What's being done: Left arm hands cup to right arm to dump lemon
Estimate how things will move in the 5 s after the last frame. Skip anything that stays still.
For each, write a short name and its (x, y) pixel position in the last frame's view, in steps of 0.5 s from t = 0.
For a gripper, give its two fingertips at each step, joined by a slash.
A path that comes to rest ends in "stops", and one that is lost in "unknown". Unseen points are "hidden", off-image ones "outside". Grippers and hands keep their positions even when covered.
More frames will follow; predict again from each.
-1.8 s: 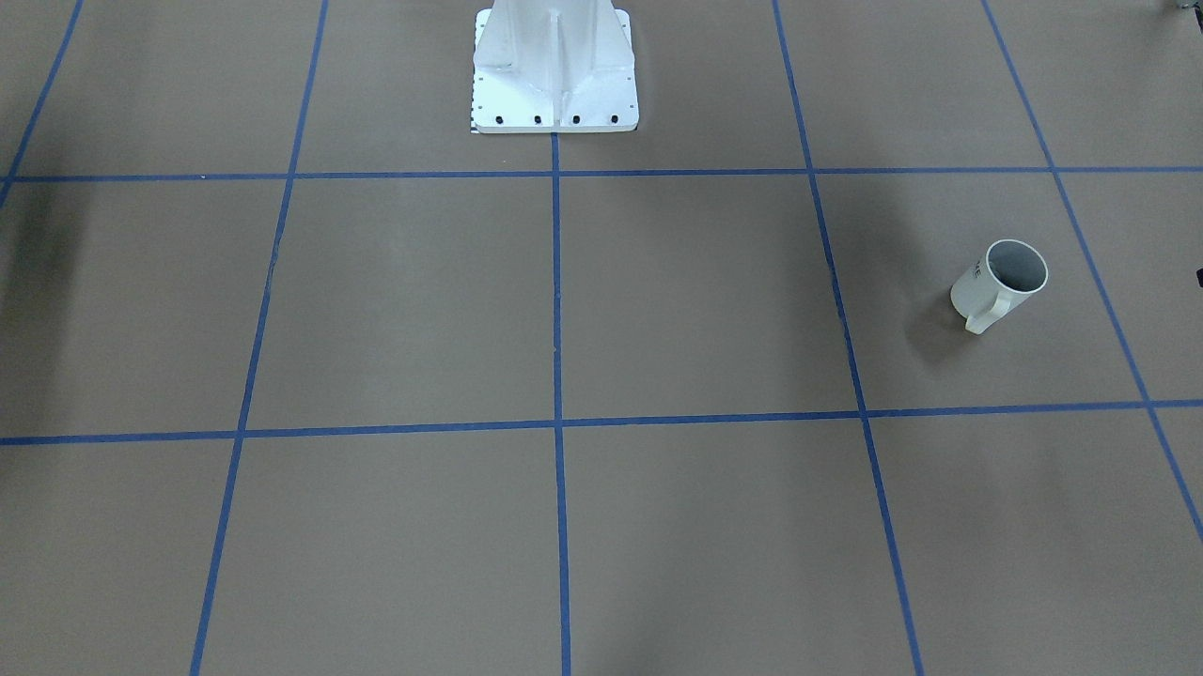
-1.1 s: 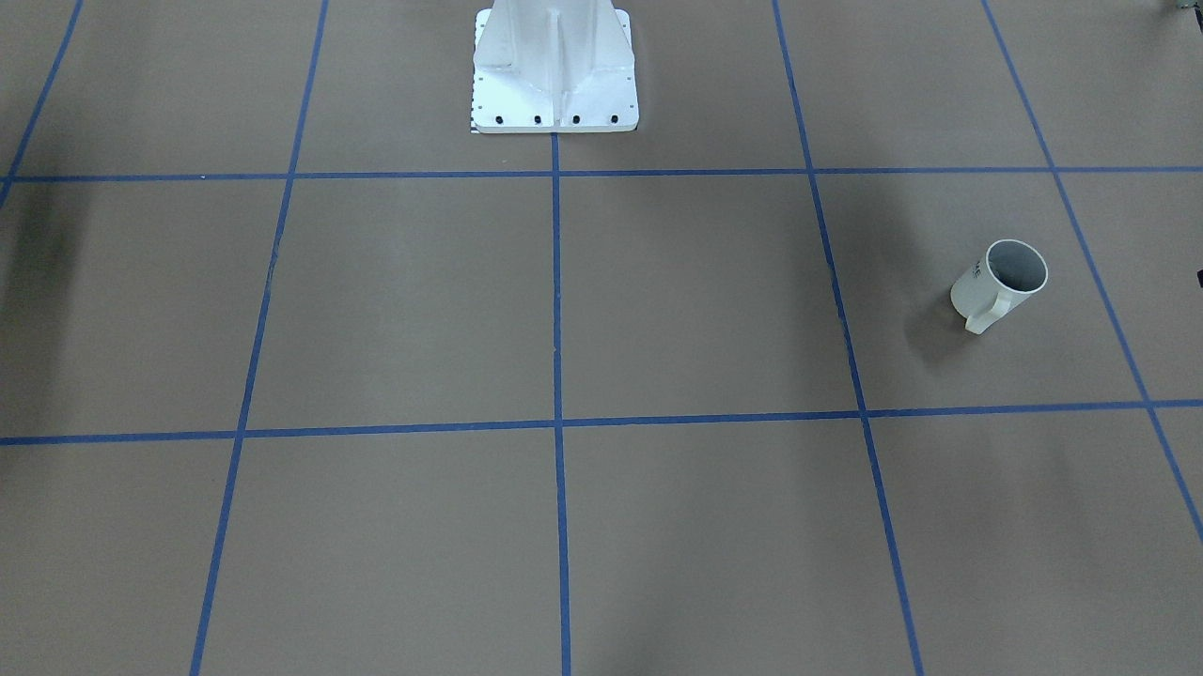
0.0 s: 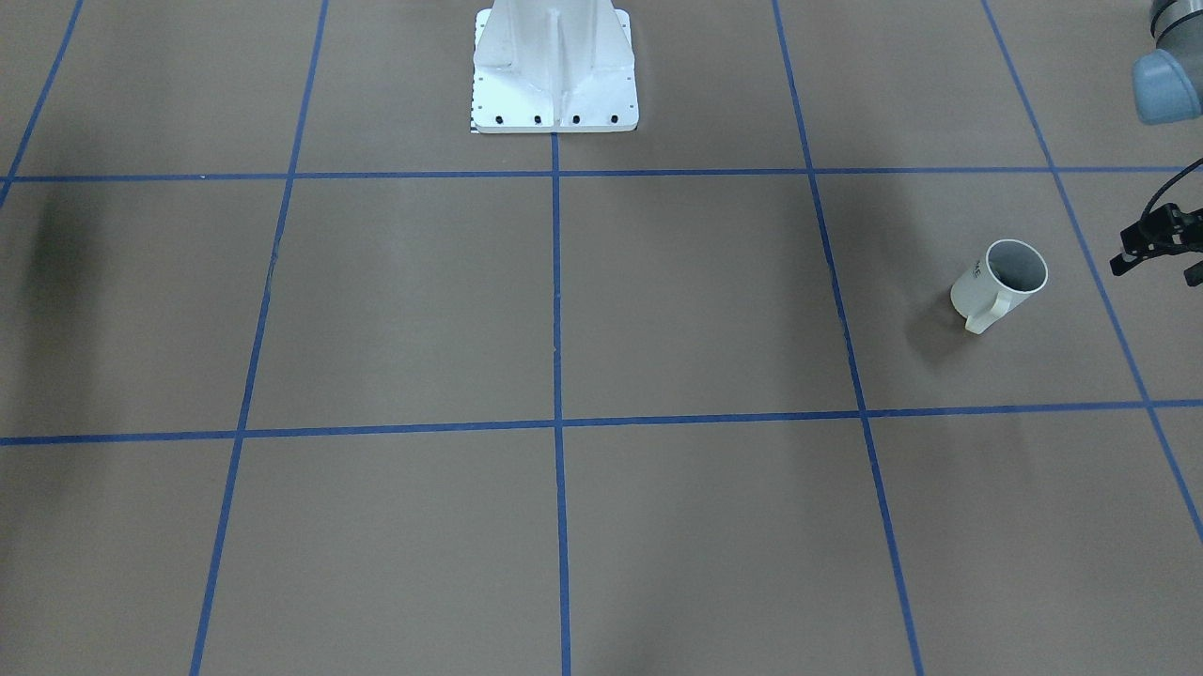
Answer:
white mug: (998, 285) (998, 285) (994, 284) (986, 281) (936, 289) (797, 316) (677, 343) (594, 369) (537, 381) (526, 371) (515, 360)
yellow-green lemon: hidden hidden hidden hidden hidden hidden (677, 344) (596, 371) (541, 384) (530, 373) (519, 361)
robot's left gripper: (1187, 281)/(1118, 270) (1150, 279)/(1083, 271) (1095, 276)/(1030, 267) (1052, 277)/(1020, 271) (988, 279)/(985, 279) (865, 302)/(862, 302) (691, 324)/(688, 325) (587, 350)/(584, 352) (571, 349)/(568, 351) (565, 344)/(562, 346) (545, 326)/(542, 328)
robot's right gripper: outside outside outside outside outside (113, 350)/(39, 386) (288, 355)/(222, 387) (392, 330)/(326, 364) (445, 306)/(381, 340) (480, 290)/(417, 324) (511, 277)/(445, 310)

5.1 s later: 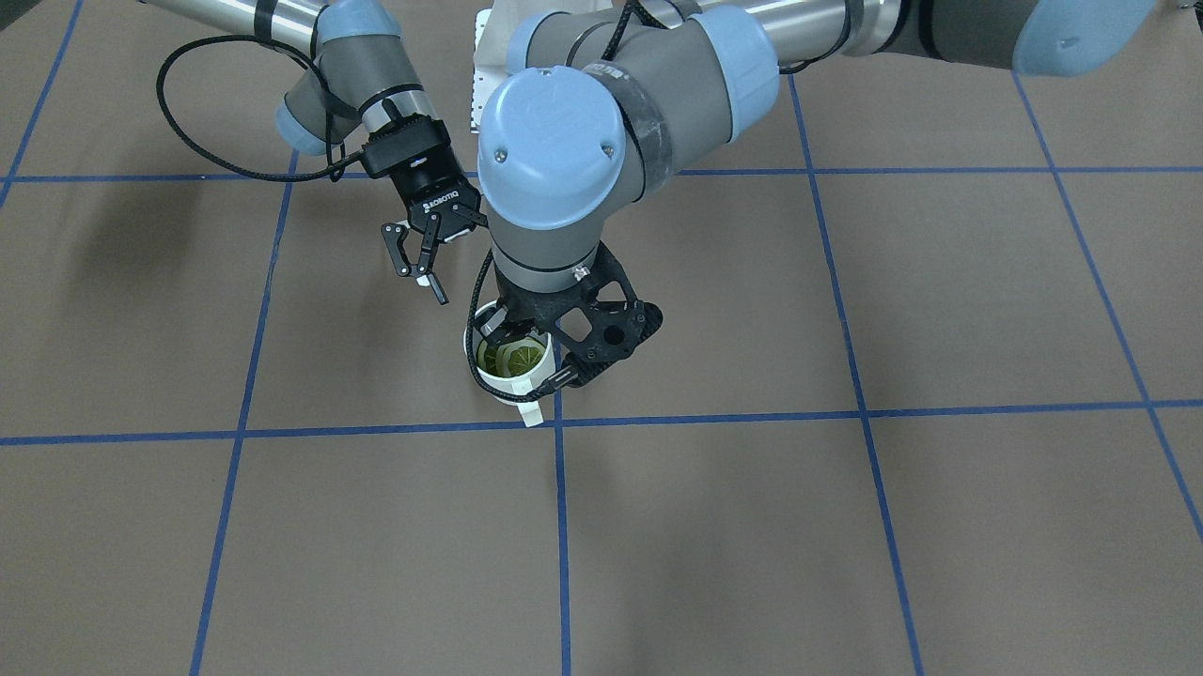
white mug: (513, 359) (506, 350) (498, 342) (488, 332) (479, 322) (469, 313) (465, 310) (336, 318) (168, 326) (2, 315) hidden
yellow-green lemon: (517, 359) (508, 350) (500, 342) (490, 331) (480, 321) (471, 311) (467, 313) (335, 316) (182, 319) hidden hidden
robot's left gripper: (543, 324)/(540, 326) (534, 314)/(531, 316) (524, 303)/(521, 304) (514, 291)/(511, 293) (508, 283)/(505, 284) (499, 271)/(495, 273) (520, 242)/(455, 273) (544, 231)/(458, 266) (571, 245)/(485, 282) (584, 256)/(500, 295) (585, 259)/(501, 298)
robot's right gripper: (518, 274)/(451, 307) (532, 277)/(462, 307) (522, 287)/(450, 313) (522, 290)/(450, 316) (520, 295)/(447, 320) (514, 306)/(448, 328) (511, 310)/(446, 331) (464, 317)/(397, 337) (251, 330)/(186, 348) outside outside

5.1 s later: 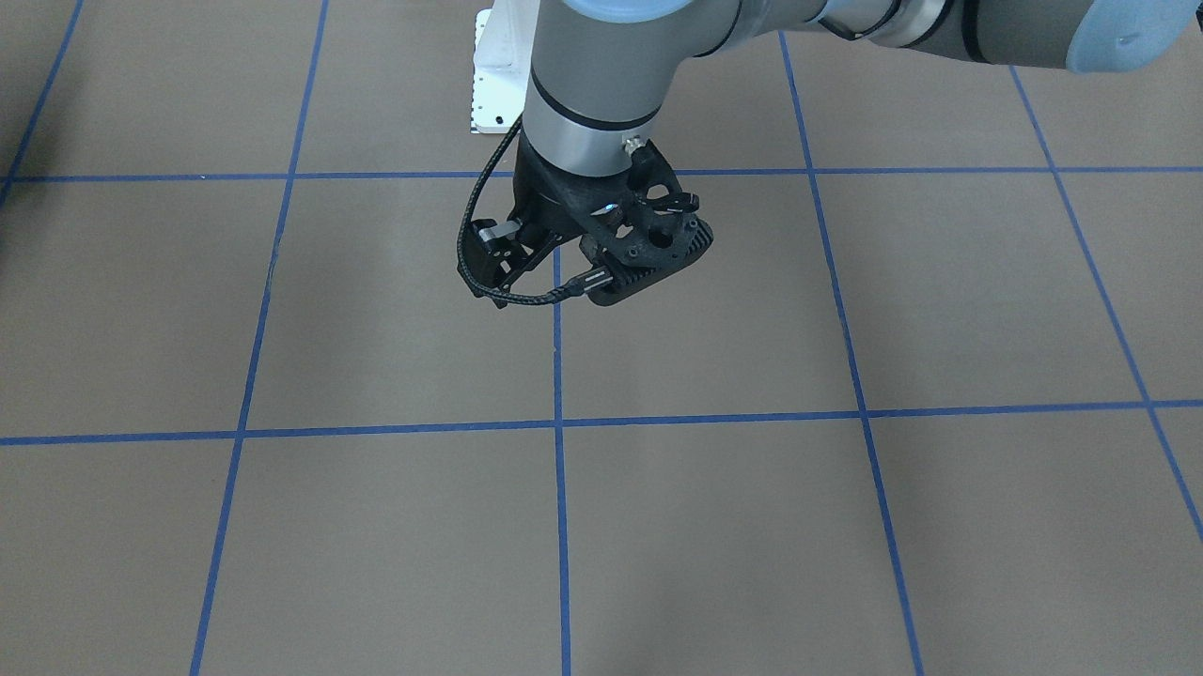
white mug: hidden hidden hidden hidden hidden hidden hidden hidden (107, 396) (331, 412) (391, 384)
robot's left gripper: (584, 258)/(499, 297) (578, 256)/(492, 294) (571, 252)/(484, 289) (569, 255)/(479, 291) (567, 256)/(477, 292) (567, 257)/(477, 293) (568, 259)/(479, 295) (580, 279)/(494, 319) (598, 307)/(514, 348) (597, 315)/(514, 353) (566, 293)/(485, 324)
robot's right gripper: outside outside outside outside outside outside outside outside (152, 422)/(136, 434) (409, 407)/(348, 418) (510, 359)/(441, 367)

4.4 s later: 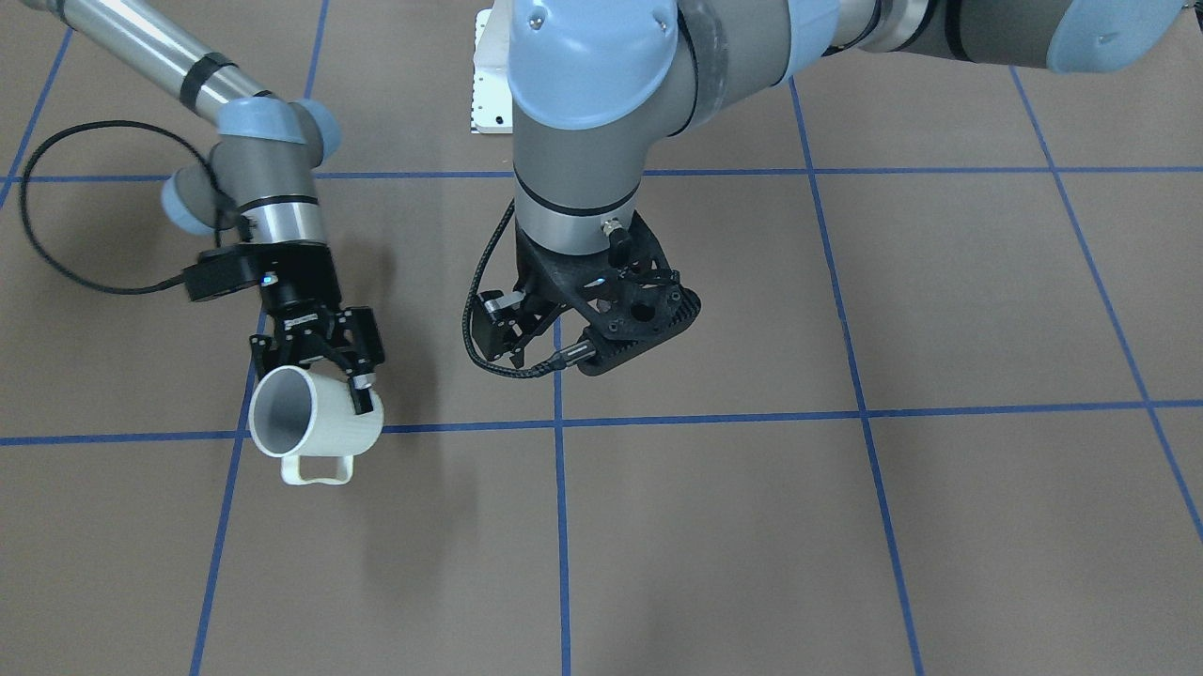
white mug: (316, 419) (376, 391) (437, 363) (487, 340) (486, 340) (481, 338) (514, 327) (624, 302) (734, 277) (826, 264) (901, 263)
robot's left gripper: (601, 317)/(518, 356) (574, 299)/(492, 332) (548, 285)/(482, 309) (536, 292)/(495, 307) (532, 294)/(501, 305) (516, 297)/(513, 299) (512, 299)/(509, 300) (569, 283)/(565, 284) (772, 253)/(770, 253) (938, 248)/(935, 248) (1037, 240)/(1034, 240)
robot's right gripper: (365, 418)/(309, 430) (494, 370)/(425, 379) (531, 342)/(461, 348) (531, 340)/(462, 345) (532, 338)/(463, 344) (530, 339)/(460, 344) (521, 340)/(445, 345) (514, 348)/(439, 355) (454, 379)/(375, 393) (311, 417)/(226, 439) (185, 424)/(91, 442)

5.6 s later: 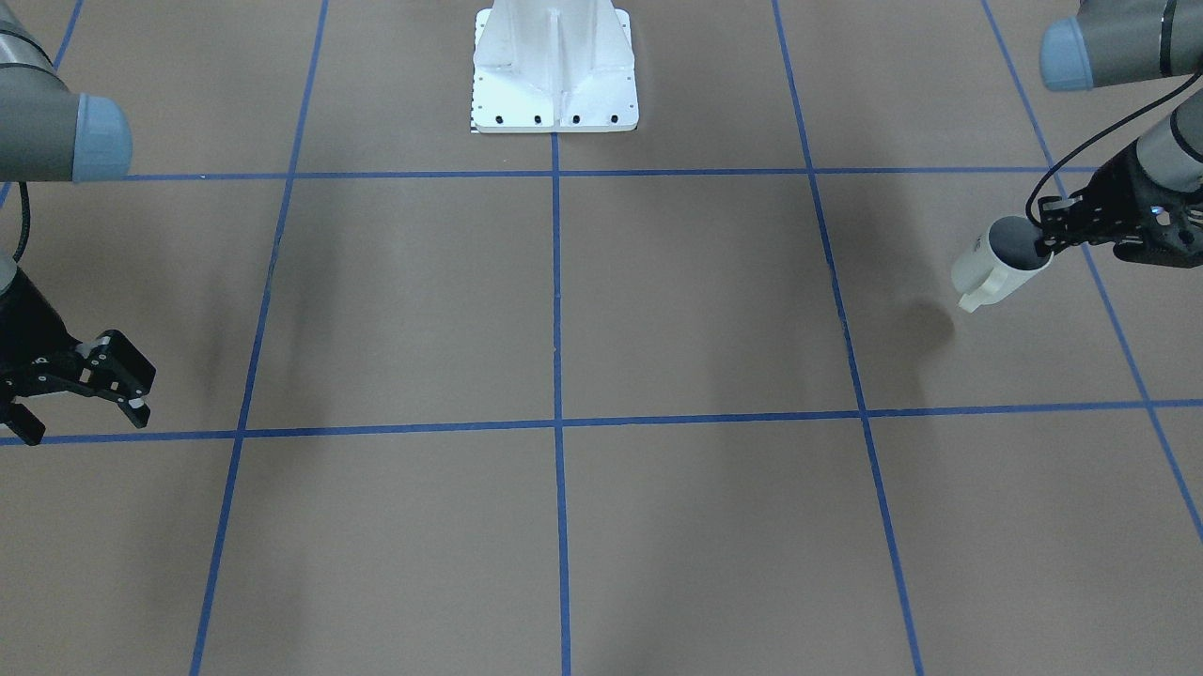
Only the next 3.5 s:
white mug: (1000, 261) (999, 274) (998, 288) stops
robot's left gripper: (1042, 262)/(1039, 261) (1046, 275)/(1027, 273) (1122, 289)/(1054, 283) (1193, 300)/(1115, 294) outside/(1137, 316) stops
robot's right gripper: (159, 424)/(63, 441) (150, 420)/(55, 436) (46, 415)/outside outside outside outside outside outside

